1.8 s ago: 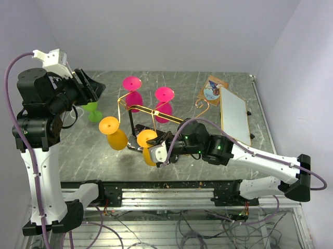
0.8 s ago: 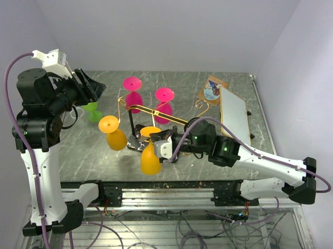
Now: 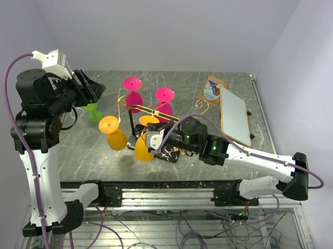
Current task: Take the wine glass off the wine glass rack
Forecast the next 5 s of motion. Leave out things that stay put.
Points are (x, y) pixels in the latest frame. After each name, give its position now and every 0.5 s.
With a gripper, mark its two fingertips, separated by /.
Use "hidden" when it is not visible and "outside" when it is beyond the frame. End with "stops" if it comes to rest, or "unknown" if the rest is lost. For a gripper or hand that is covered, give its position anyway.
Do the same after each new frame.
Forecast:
orange wine glass: (145, 143) (136, 136) (127, 129) (138, 102) (140, 95) (136, 93) (122, 89) (107, 90) (85, 102) (90, 113) (86, 130)
robot's left gripper: (93, 89)/(105, 86) (91, 90)/(104, 87) (90, 89)/(104, 86) (98, 87)/(110, 85) (112, 88)/(118, 86) (117, 90)/(120, 90) (117, 93)/(117, 93) (85, 92)/(85, 92) (70, 106)/(70, 106) (79, 118)/(79, 118) (76, 135)/(76, 135)
robot's right gripper: (146, 125)/(146, 124) (140, 124)/(140, 124) (145, 110)/(146, 110) (172, 92)/(173, 92) (172, 89)/(173, 89) (169, 88)/(169, 88) (160, 87)/(162, 86) (169, 88)/(184, 85) (175, 93)/(190, 91) (176, 95)/(191, 93) (173, 99)/(188, 97)

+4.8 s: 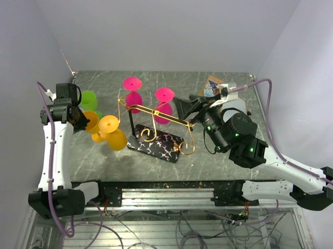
orange wine glass: (92, 125) (79, 137) (76, 135) stops
orange wine glass: (113, 134) (113, 134) (113, 134) (113, 134) (113, 134) (113, 134) (113, 134) (114, 136) (114, 140) (112, 142) (111, 142)
robot's left gripper: (82, 128)/(82, 128) (69, 142)/(69, 142) (66, 139)/(66, 139) (62, 141)/(68, 135) (51, 127)/(62, 115) (74, 110)/(91, 104) (68, 111)/(88, 104) (66, 113)/(87, 106) stops
robot's right gripper: (175, 97)/(189, 94) (172, 102)/(187, 99) (176, 103)/(190, 99) (166, 106)/(181, 100) (140, 123)/(150, 108) (121, 139)/(125, 119) (103, 145)/(103, 126) (102, 137)/(103, 126) (103, 130)/(103, 126) (105, 124)/(105, 123) (107, 120)/(107, 119)

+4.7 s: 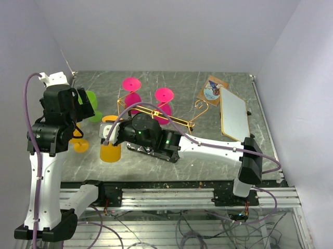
orange wine glass: (110, 143) (111, 142) (114, 133) (106, 128) (96, 122) (102, 105) (136, 87) (135, 93) (131, 96) (105, 100) (79, 104)
robot's left gripper: (65, 113)/(87, 106) (64, 112)/(86, 105) (59, 110)/(81, 102) (52, 110)/(75, 101) (47, 113)/(70, 102) (37, 112)/(58, 103) (88, 99)/(100, 92) (110, 97)/(117, 93) (118, 95)/(119, 95) (94, 99)/(94, 99) (62, 113)/(62, 113)
robot's right gripper: (105, 123)/(105, 122) (107, 119)/(108, 119) (111, 111)/(111, 111) (103, 107)/(103, 106) (96, 99)/(96, 98) (124, 78)/(125, 78) (173, 73)/(174, 73) (167, 80)/(168, 80) (161, 83)/(162, 83) (153, 87)/(166, 83) (158, 87)/(170, 83)

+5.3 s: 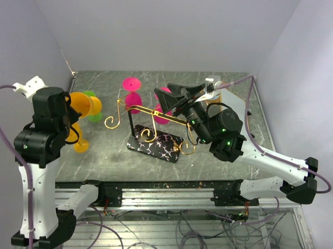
orange wine glass: (83, 105) (90, 100) (102, 99) (103, 103) (104, 107) (105, 110) stops
robot's left gripper: (71, 110)/(71, 110) (79, 104)/(79, 104) (90, 101)/(90, 101) (92, 106)/(92, 106) (95, 107)/(95, 107) (96, 108)/(98, 107) (89, 104)/(97, 102) (82, 99)/(94, 94) (88, 114)/(101, 106) (89, 109)/(103, 101) (89, 109)/(103, 101)
robot's right gripper: (156, 88)/(168, 83) (164, 87)/(175, 83) (169, 89)/(181, 85) (177, 91)/(191, 86) (174, 94)/(187, 89) (172, 97)/(186, 91) (167, 99)/(176, 94) (158, 103)/(176, 93) (150, 103)/(169, 90) (150, 101)/(166, 89) (152, 97)/(164, 88)

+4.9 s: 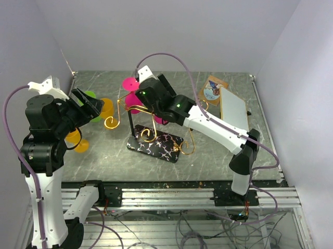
pink wine glass: (164, 106) (164, 106) (157, 107) (155, 107) (159, 107) (158, 110) (153, 112) (148, 106) (152, 95) (157, 75) (149, 67)
robot's left gripper: (89, 109)/(103, 101) (89, 108)/(103, 101) (90, 108)/(104, 101) (90, 108)/(105, 101) (90, 108)/(105, 101) (90, 108)/(104, 101) (90, 109)/(104, 102) (89, 109)/(104, 102) (88, 110)/(103, 103) (90, 110)/(105, 103) (106, 101)/(116, 96)
robot's right gripper: (152, 98)/(165, 88) (156, 95)/(164, 90) (160, 91)/(162, 90) (162, 89)/(163, 88) (163, 89)/(164, 88) (165, 92)/(165, 91) (159, 95)/(160, 94) (152, 88)/(152, 87) (153, 79)/(154, 79) (164, 59)/(165, 59) (175, 49)/(176, 49)

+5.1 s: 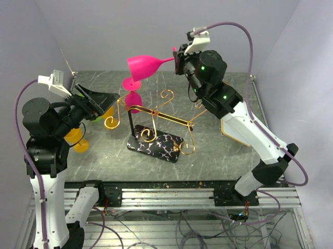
pink wine glass: (147, 66) (136, 79) (132, 85) (129, 88) (121, 100) (110, 114) (100, 129) (101, 131) (103, 130) (101, 129) (100, 129)
robot's left gripper: (110, 99)/(118, 94) (110, 96)/(116, 92) (112, 98)/(116, 94) (115, 97)/(115, 97) (89, 105)/(89, 105) (79, 128)/(79, 128) (90, 138)/(90, 138) (93, 137)/(93, 137) (93, 131)/(94, 131) (93, 132)/(95, 131) (80, 118)/(89, 114)
robot's right gripper: (174, 52)/(175, 52) (162, 65)/(163, 65) (159, 67)/(159, 67) (155, 67)/(155, 67) (156, 73)/(168, 66) (158, 74)/(171, 67) (158, 76)/(172, 69) (152, 77)/(165, 69) (150, 76)/(163, 68) (147, 80)/(160, 72) (148, 82)/(161, 73)

